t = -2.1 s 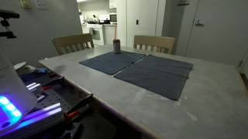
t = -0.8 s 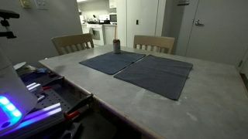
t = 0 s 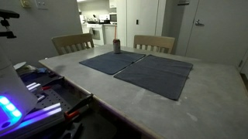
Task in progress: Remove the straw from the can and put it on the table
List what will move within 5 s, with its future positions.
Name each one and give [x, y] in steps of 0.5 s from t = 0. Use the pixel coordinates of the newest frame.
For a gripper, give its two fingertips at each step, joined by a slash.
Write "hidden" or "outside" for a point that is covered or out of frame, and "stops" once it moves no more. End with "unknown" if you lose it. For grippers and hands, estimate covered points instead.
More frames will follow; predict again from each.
gripper: outside [120, 9]/[109, 9] [119, 19]/[108, 18] [119, 24]/[109, 23] [119, 25]/[109, 24] [121, 24]/[111, 24] [121, 27]/[111, 27] [119, 30]/[110, 29] [120, 31]/[110, 30] [118, 33]/[111, 33] [116, 34]/[114, 33]

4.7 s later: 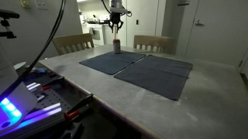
orange straw: [115, 39] [115, 39] [115, 38] [115, 36] [114, 33] [113, 31] [113, 29] [114, 27] [114, 24] [114, 21] [117, 21]
gripper: [117, 33]/[113, 33] [115, 33]/[114, 33] [116, 33]/[115, 32] [116, 29]/[115, 29] [114, 26]/[113, 26] [113, 23]/[112, 23] [113, 21]/[112, 21] [114, 19]/[113, 19] [114, 17]/[113, 17] [113, 14]/[112, 14] [116, 10]/[115, 10]

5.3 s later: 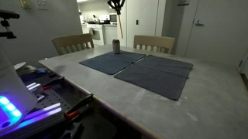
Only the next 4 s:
orange straw: [120, 23] [127, 30] [127, 34] [126, 37] [125, 41] [127, 42] [124, 45] [117, 55] [116, 58]
gripper: [120, 14]/[119, 15] [126, 22]/[125, 22] [126, 26]/[125, 26] [125, 30]/[124, 30] [122, 35]/[122, 36] [125, 35]/[124, 35] [120, 39]/[119, 39] [120, 39]/[117, 39] [118, 32]/[111, 32]

